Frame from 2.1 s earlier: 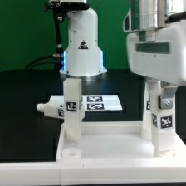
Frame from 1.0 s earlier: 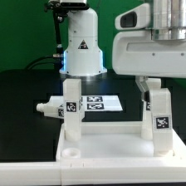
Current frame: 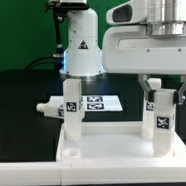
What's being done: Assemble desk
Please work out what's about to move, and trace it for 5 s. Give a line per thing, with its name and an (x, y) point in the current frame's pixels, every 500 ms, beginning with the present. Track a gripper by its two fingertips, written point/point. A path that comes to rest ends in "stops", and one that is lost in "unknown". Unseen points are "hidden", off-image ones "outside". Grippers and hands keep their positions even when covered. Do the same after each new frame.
gripper: (156, 101)/(174, 102) (156, 101)/(168, 104) (159, 100)/(164, 105) (147, 100)/(181, 104) (154, 103)/outside (161, 103)/(181, 103) (161, 102)/(169, 105) (161, 102)/(171, 104) (150, 104)/outside (147, 107)/outside (156, 107)/(175, 106)

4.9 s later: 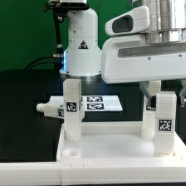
gripper: (154, 107)/(179, 106) (159, 105)/(173, 107) (163, 103)/(172, 108) (153, 104)/outside (150, 105)/outside (159, 105)/(180, 105) (162, 104)/(174, 107) (165, 103)/(170, 107) (164, 102)/(168, 110) (145, 104)/(177, 109) (143, 106)/(183, 107)

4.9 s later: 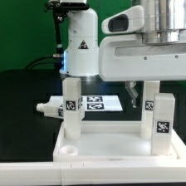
white table leg: (163, 125) (165, 125) (167, 125) (164, 124) stops
gripper: (143, 106)/(184, 107) (153, 106)/(171, 108) (164, 104)/(170, 109) (165, 104)/(165, 109) (155, 88)/(159, 96) (149, 84)/(154, 91) (120, 66)/(132, 69) (119, 68)/(131, 71) (96, 61)/(101, 63) (92, 61)/(98, 63) (87, 64)/(90, 66)

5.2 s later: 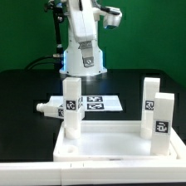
gripper: (87, 65)/(89, 66) (78, 66)/(91, 65) (79, 67)/(86, 67) (70, 68)/(87, 66) (67, 69)/(90, 66) (67, 69)/(90, 66) (64, 71)/(91, 66) (57, 74)/(86, 68) (57, 74)/(79, 69) (62, 73)/(82, 68) (58, 82)/(79, 76)

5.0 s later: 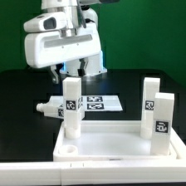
white table leg: (61, 111) (61, 111) (61, 111) (61, 111) (61, 111) (61, 111) (61, 111) (61, 111) (61, 111) (56, 112) (43, 112)
gripper: (58, 82)/(79, 76) (56, 80)/(77, 75) (50, 75)/(67, 68) (43, 76)/(61, 68) (13, 75)/(32, 64) (23, 93)/(41, 81) (36, 101)/(52, 90) (48, 106)/(62, 96) (44, 114)/(58, 105) (47, 111)/(54, 107) (38, 107)/(48, 105)

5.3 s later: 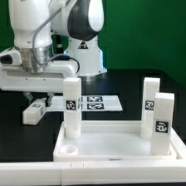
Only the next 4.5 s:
white table leg: (35, 111) (28, 111) (28, 111) (28, 111) (28, 111) (28, 111) (28, 111) (26, 108) (23, 102) (20, 96)
gripper: (35, 105)/(45, 106) (32, 104)/(41, 107) (23, 97)/(42, 99) (19, 94)/(38, 95) (12, 95)/(31, 97) (5, 101)/(23, 105) (7, 101)/(25, 106) (10, 108)/(26, 115) (14, 110)/(21, 113) (2, 87)/(11, 88)

